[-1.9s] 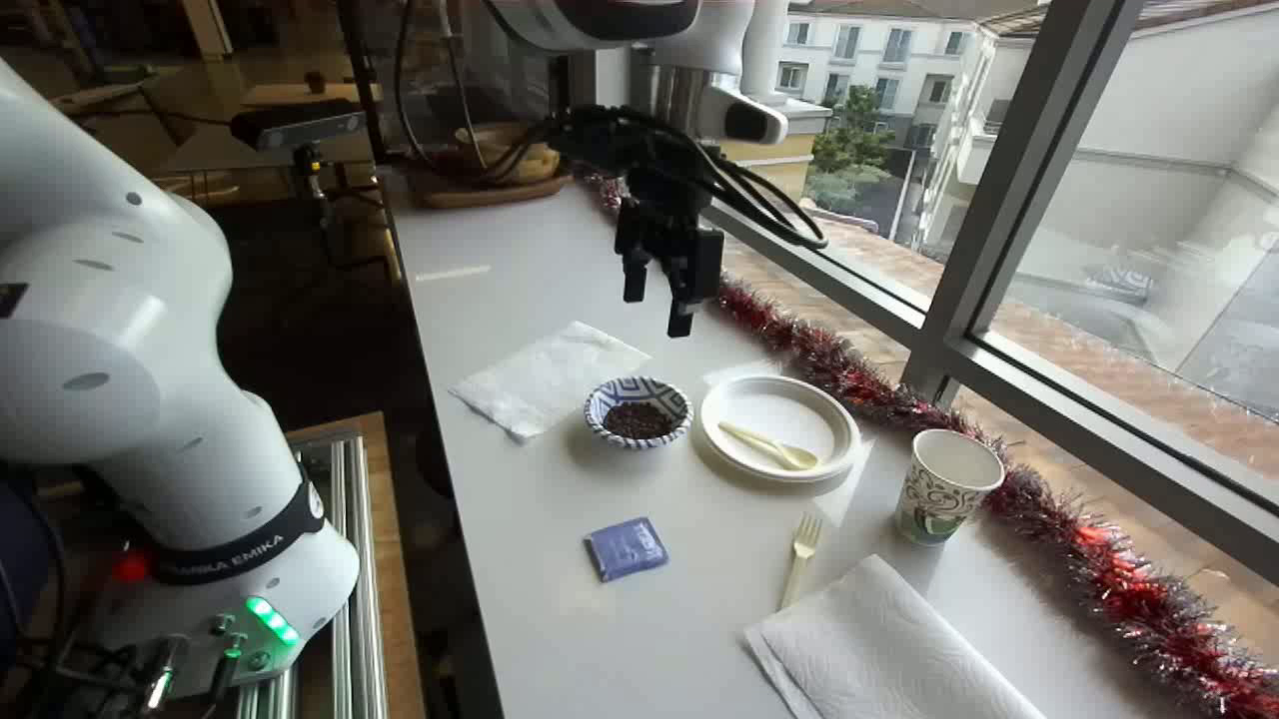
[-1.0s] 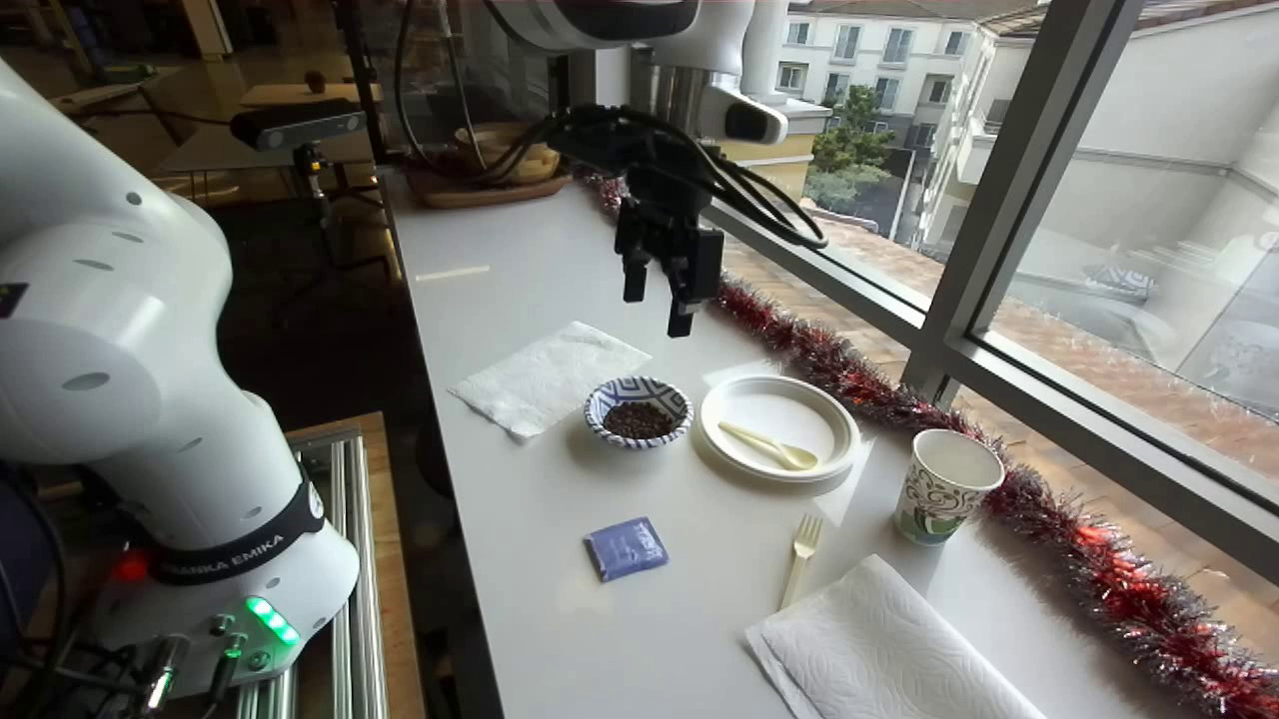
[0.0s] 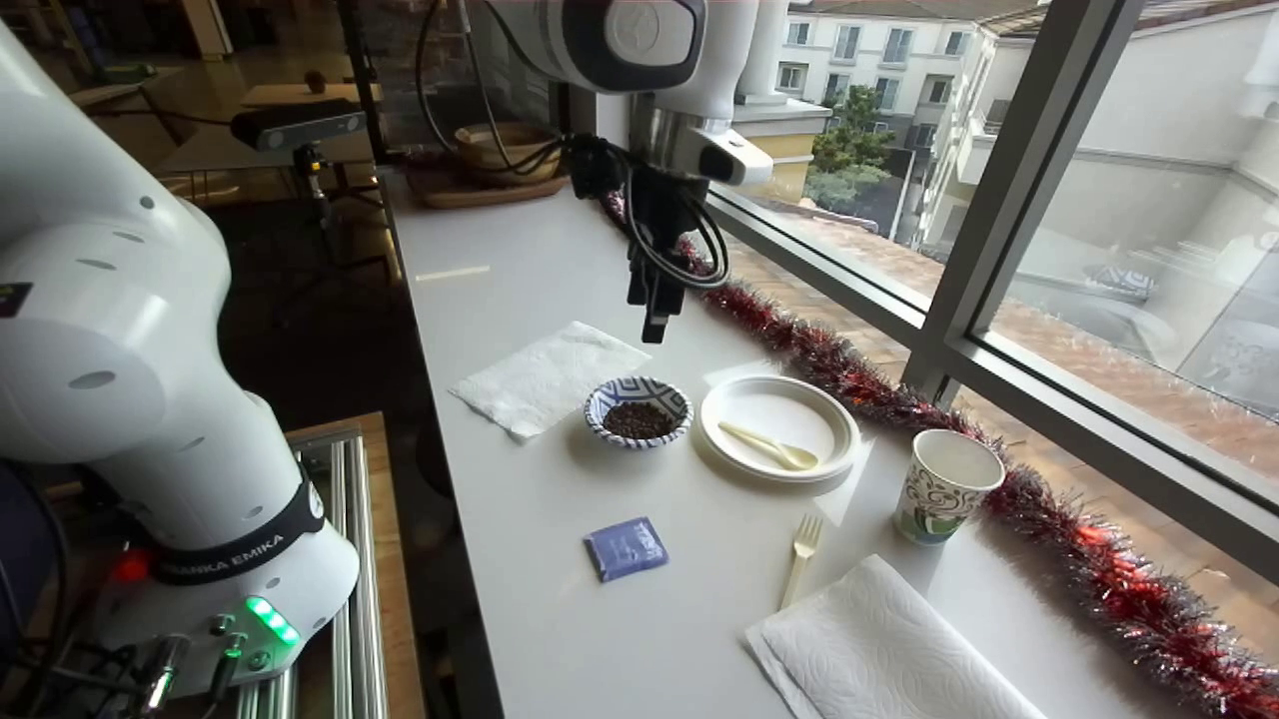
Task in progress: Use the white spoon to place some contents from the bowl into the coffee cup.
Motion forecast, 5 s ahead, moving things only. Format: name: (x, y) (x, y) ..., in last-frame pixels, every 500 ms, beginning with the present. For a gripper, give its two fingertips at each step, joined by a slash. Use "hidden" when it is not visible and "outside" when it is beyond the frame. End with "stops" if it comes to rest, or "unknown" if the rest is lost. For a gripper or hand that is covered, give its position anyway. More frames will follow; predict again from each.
white plastic spoon: (773, 445) (773, 445) (773, 445) (773, 445) (773, 445) (773, 445) (773, 445) (773, 445) (780, 437) (733, 402) (645, 382)
gripper: (654, 341)/(639, 307) (686, 368)/(693, 333) (743, 401)/(759, 360) (747, 427)/(769, 387) (748, 432)/(770, 392) (753, 442)/(772, 400) (761, 445)/(770, 422) (761, 444)/(766, 431) (765, 437)/(767, 430) (724, 405)/(727, 399) (637, 380)/(640, 375)

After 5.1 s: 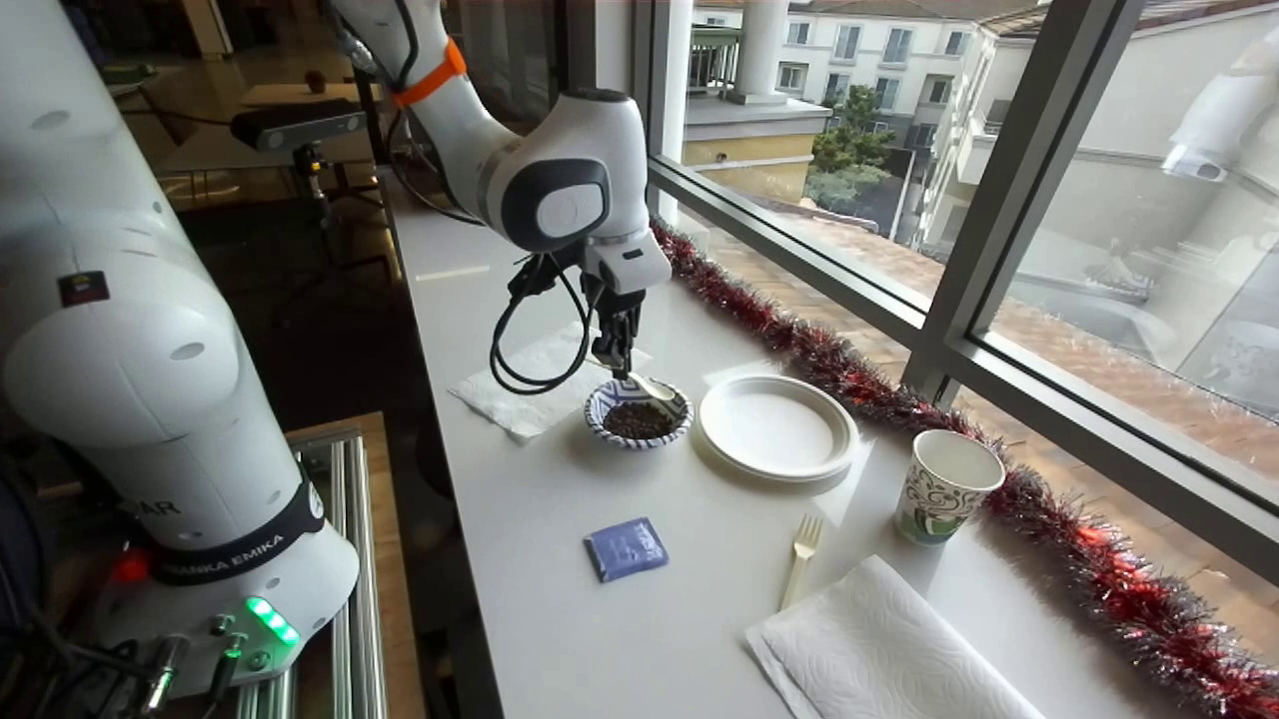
white plastic spoon: (633, 379) (616, 370) (608, 372) (604, 378) (596, 377) (596, 372) (605, 378) (615, 383) (632, 382) (640, 386) (646, 389)
blue patterned bowl: (637, 413) (637, 413) (637, 413) (637, 413) (637, 413) (637, 413) (637, 413) (638, 413) (643, 411) (654, 407) (661, 403)
gripper: (625, 377)/(627, 371) (600, 364)/(603, 358) (601, 368)/(604, 362) (600, 380)/(603, 374) (590, 375)/(593, 370) (588, 371)/(592, 366) (595, 377)/(599, 372) (604, 379)/(608, 374) (624, 383)/(628, 377) (633, 390)/(636, 384) (641, 394)/(644, 388)

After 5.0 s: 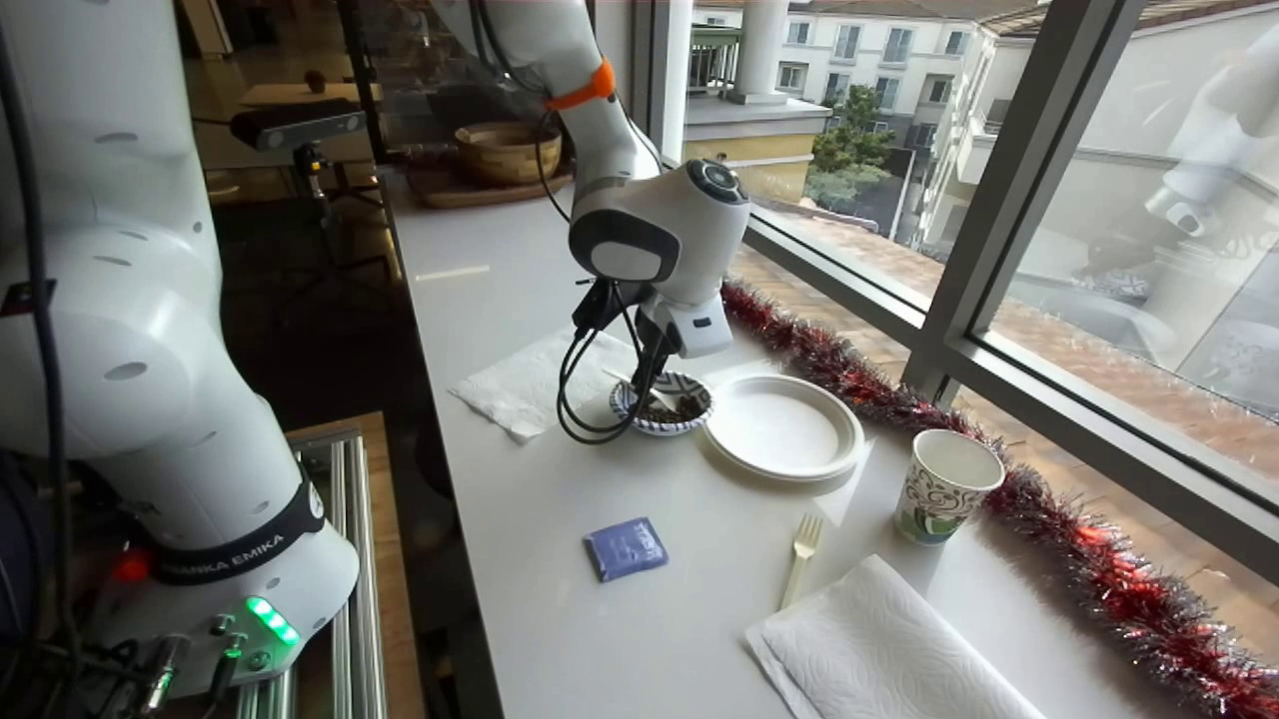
white plastic spoon: (646, 389) (646, 390) (647, 390) (647, 386) (661, 379) (693, 368) (704, 374) (743, 377) (800, 377) (869, 396) (892, 414)
gripper: (641, 394)/(644, 388) (644, 395)/(647, 389) (643, 396)/(645, 390) (637, 389)/(639, 382) (655, 380)/(656, 374) (687, 370)/(689, 363) (676, 378)/(678, 372) (729, 384)/(731, 376) (788, 376)/(790, 368) (856, 400)/(857, 391) (911, 441)/(912, 433)

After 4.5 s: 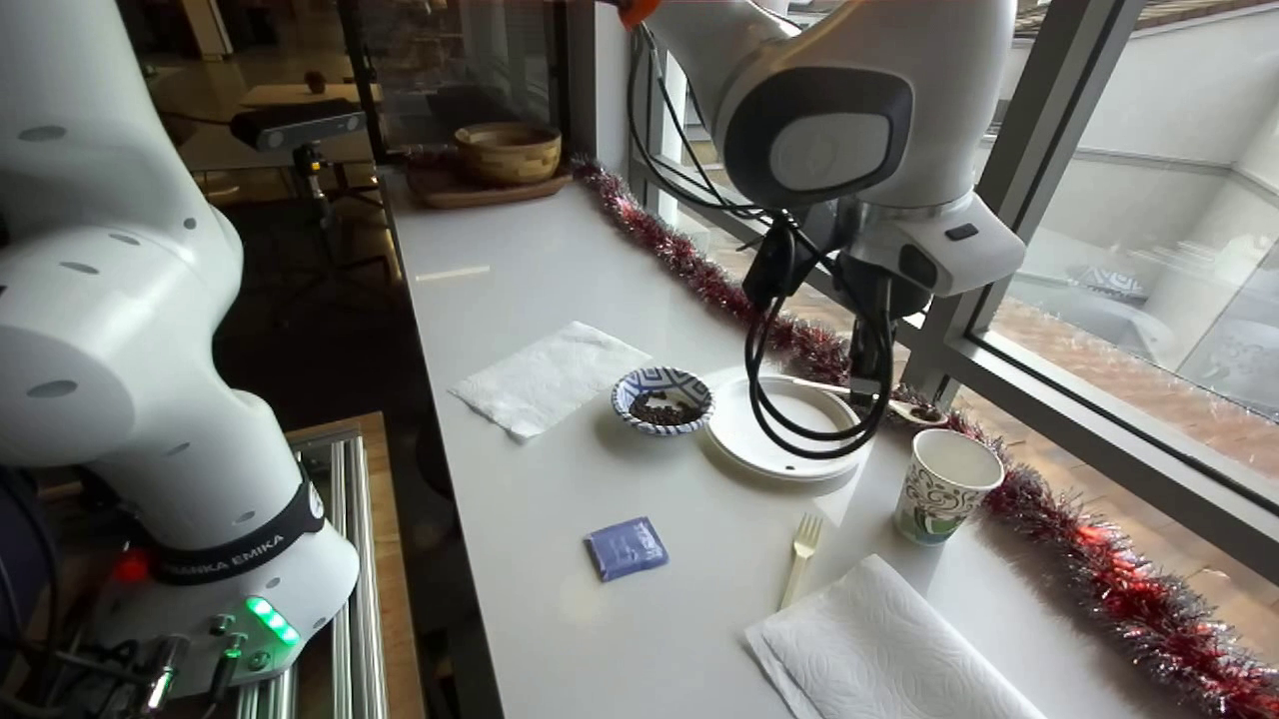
white plastic spoon: (873, 397) (893, 415) (913, 432) (933, 441) (944, 444) (947, 445) (942, 431) (897, 400) (817, 368) (783, 375) (779, 402)
gripper: (860, 403)/(861, 394) (914, 443)/(914, 435) (912, 447)/(912, 440) (916, 445)/(914, 439) (934, 444)/(930, 440) (938, 448)/(932, 446) (929, 440)/(923, 440) (908, 387)/(903, 385) (816, 364)/(812, 360) (770, 373)/(769, 367) (770, 408)/(769, 401)

